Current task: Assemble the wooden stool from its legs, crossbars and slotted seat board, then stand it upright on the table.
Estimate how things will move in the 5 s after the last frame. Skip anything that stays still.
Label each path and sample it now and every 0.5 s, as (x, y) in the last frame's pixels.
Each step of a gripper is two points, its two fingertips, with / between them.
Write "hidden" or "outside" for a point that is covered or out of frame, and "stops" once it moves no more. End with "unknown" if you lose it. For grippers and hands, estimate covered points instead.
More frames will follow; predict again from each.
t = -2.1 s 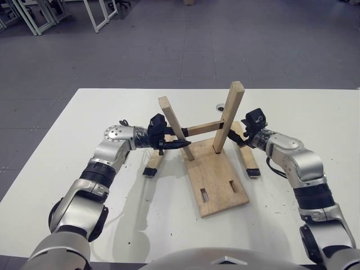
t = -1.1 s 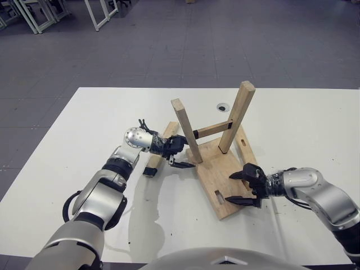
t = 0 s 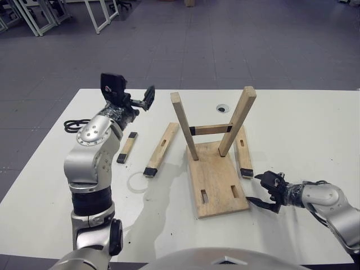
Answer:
black-tipped wooden crossbar: (127, 147) (127, 147) hidden hidden (127, 147) (127, 147) (127, 147) (126, 147) (161, 155) (182, 155) (185, 152)
left gripper: (125, 84)/(154, 86) (153, 43)/(181, 42) (187, 44)/(215, 41) (192, 45)/(223, 41) (104, 105)/(134, 104) (105, 159)/(128, 160) (115, 154)/(135, 157) (118, 155)/(128, 157) (150, 164)/(160, 169) (169, 163)/(179, 169) (174, 158)/(184, 165)
right gripper: (246, 197)/(254, 177) (230, 184)/(240, 164) (207, 190)/(217, 171) (209, 189)/(220, 169) (243, 163)/(259, 147) (259, 160)/(279, 152) (255, 151)/(275, 144) (250, 151)/(269, 143) (220, 153)/(233, 149) (201, 144)/(210, 142) (194, 132)/(202, 129)

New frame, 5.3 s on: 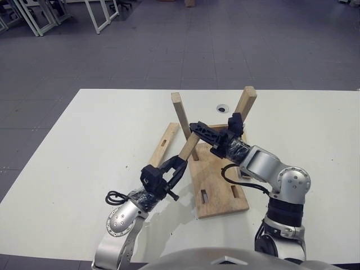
black-tipped wooden crossbar: (186, 150) (209, 148) (233, 145) (254, 130) (247, 129) (245, 129) (248, 129) (251, 130) (256, 136) (267, 141) (278, 147)
wooden stool leg: (243, 150) (243, 150) (243, 150) (243, 150) (243, 150) (245, 149) (246, 149) (246, 149) (252, 151) (260, 156) (270, 164)
left gripper: (177, 156)/(187, 162) (166, 157)/(180, 160) (156, 157)/(173, 158) (150, 160)/(169, 160) (150, 161)/(170, 160) (150, 161)/(169, 160) (150, 161)/(170, 160) (150, 161)/(170, 160) (151, 161)/(171, 161) (150, 163)/(168, 163) (150, 163)/(168, 163)
right gripper: (190, 126)/(198, 122) (214, 126)/(221, 122) (237, 126)/(244, 121) (257, 114)/(265, 109) (250, 112)/(256, 108) (248, 112)/(255, 108) (251, 112)/(257, 108) (254, 112)/(260, 108) (259, 118)/(265, 114) (271, 128)/(278, 124) (277, 137)/(288, 132)

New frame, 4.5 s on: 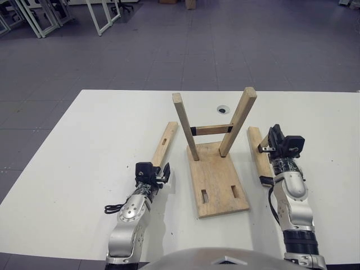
black-tipped wooden crossbar: (267, 141) (278, 147) (278, 146) (278, 146) (277, 147) (276, 147) (274, 146) (296, 112) (289, 78) (217, 116) (218, 129)
wooden stool leg: (260, 156) (270, 164) (270, 164) (270, 164) (269, 164) (268, 165) (267, 165) (275, 128) (249, 95) (179, 140) (179, 151)
left gripper: (150, 163)/(168, 163) (150, 163)/(168, 163) (150, 165)/(168, 165) (150, 164)/(168, 164) (151, 163)/(168, 163) (150, 165)/(168, 165) (150, 167)/(167, 168) (153, 155)/(166, 156) (176, 139)/(180, 143) (199, 148)/(205, 157) (199, 155)/(199, 161)
right gripper: (271, 128)/(278, 124) (277, 137)/(288, 132) (279, 103)/(301, 102) (280, 97)/(305, 98) (277, 113)/(301, 114) (266, 146)/(289, 145) (255, 179)/(278, 177) (271, 149)/(286, 149) (255, 128)/(267, 126) (209, 176)/(219, 164) (206, 188)/(214, 174)

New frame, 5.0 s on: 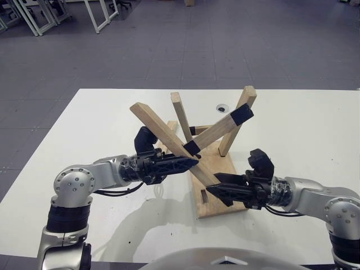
slotted wooden seat board: (217, 178) (217, 178) (216, 179) (214, 176) (213, 172) (214, 169) (212, 165) (211, 165) (210, 167) stops
wooden stool leg: (185, 127) (185, 127) (185, 127) (184, 123) (186, 120) (192, 115) (192, 112) (187, 113) (181, 115) stops
wooden stool leg: (238, 120) (238, 120) (238, 120) (237, 118) (238, 118) (243, 116) (242, 114) (237, 112) (231, 112) stops
black-tipped wooden crossbar: (211, 129) (211, 129) (211, 129) (210, 127) (212, 125) (217, 121) (216, 118) (211, 118) (206, 119) stops
black-tipped wooden crossbar: (218, 129) (214, 128) (212, 148) (211, 159) (215, 166) (217, 171) (215, 167) (217, 168) (219, 169) (219, 169) (215, 169)
wooden stool leg: (179, 151) (174, 140) (175, 154) (178, 162) (179, 166) (179, 168) (178, 164) (180, 167) (183, 172) (183, 173) (179, 171)
left gripper: (199, 155)/(199, 161) (191, 145)/(197, 156) (188, 159)/(196, 171) (188, 166)/(195, 179) (190, 166)/(196, 182) (194, 166)/(196, 183) (194, 163)/(195, 179) (189, 165)/(191, 184) (184, 168)/(186, 192) (167, 164)/(176, 180) (150, 160)/(165, 166)
right gripper: (206, 188)/(214, 174) (237, 179)/(252, 167) (248, 180)/(266, 168) (243, 188)/(260, 173) (239, 192)/(256, 175) (235, 190)/(247, 167) (231, 191)/(238, 163) (226, 192)/(233, 163) (219, 192)/(229, 164) (231, 179)/(247, 156) (240, 171)/(259, 153)

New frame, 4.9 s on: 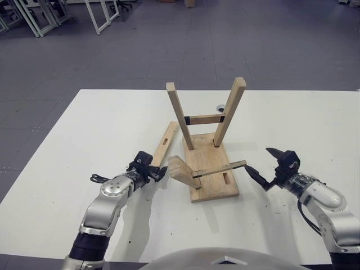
slotted wooden seat board: (209, 167) (200, 167) (195, 167) (195, 167) (195, 167) (195, 167) (195, 167) (195, 167) (194, 164) (194, 160) (197, 156)
wooden stool leg: (180, 116) (179, 112) (179, 109) (179, 109) (179, 109) (179, 109) (179, 109) (179, 109) (178, 108) (177, 106) (181, 102)
black-tipped wooden crossbar: (205, 119) (203, 119) (203, 119) (203, 119) (203, 119) (203, 119) (203, 119) (203, 119) (201, 117) (199, 114) (203, 111)
black-tipped wooden crossbar: (219, 169) (200, 169) (187, 169) (187, 169) (187, 169) (187, 169) (187, 169) (187, 169) (189, 165) (191, 160) (194, 155)
wooden stool leg: (183, 173) (163, 165) (149, 161) (149, 161) (149, 161) (149, 161) (149, 161) (149, 161) (151, 158) (154, 154) (159, 148)
wooden stool leg: (162, 148) (157, 135) (139, 66) (167, 71) (196, 75) (222, 87) (239, 128) (256, 170) (245, 167) (234, 162) (232, 153)
left gripper: (151, 160)/(168, 166) (144, 152)/(155, 155) (124, 105)/(134, 103) (142, 108)/(151, 109) (160, 110)/(167, 115) (170, 114)/(176, 119) (147, 122)/(157, 120) (124, 129)/(137, 121) (135, 136)/(150, 129) (142, 140)/(158, 137) (145, 105)/(168, 110)
right gripper: (245, 165)/(265, 148) (226, 178)/(241, 158) (231, 129)/(240, 120) (217, 111)/(226, 105) (203, 92)/(213, 89) (195, 87)/(204, 85) (211, 133)/(217, 124) (228, 180)/(229, 163) (219, 177)/(221, 160) (211, 172)/(214, 156) (210, 164)/(212, 150)

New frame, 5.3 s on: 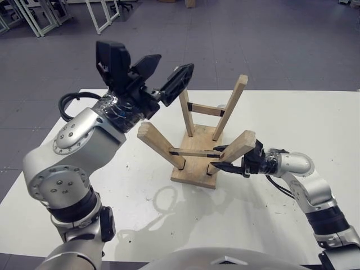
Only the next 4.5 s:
black-tipped wooden crossbar: (195, 153) (194, 146) (192, 145) (190, 144) (192, 146) (199, 151) (203, 156) stops
wooden stool leg: (161, 145) (163, 138) (162, 137) (161, 136) (163, 138) (167, 144) (169, 149) (167, 151) stops
wooden stool leg: (232, 152) (231, 147) (227, 145) (222, 144) (223, 144) (232, 148) (237, 152) stops
left gripper: (161, 55)/(193, 64) (194, 123)/(213, 123) (193, 85)/(215, 86) (192, 48)/(217, 49) (187, 51)/(211, 53) (175, 114)/(191, 120) (168, 154)/(179, 162) (167, 161)/(178, 167) (161, 165)/(172, 169) (161, 164)/(172, 168)
right gripper: (210, 163)/(213, 148) (210, 157)/(213, 143) (207, 156)/(210, 143) (204, 155)/(207, 142) (205, 157)/(208, 143) (214, 162)/(215, 148) (227, 170)/(228, 154) (247, 181)/(247, 162) (262, 71)/(279, 68) (269, 3)/(287, 0)

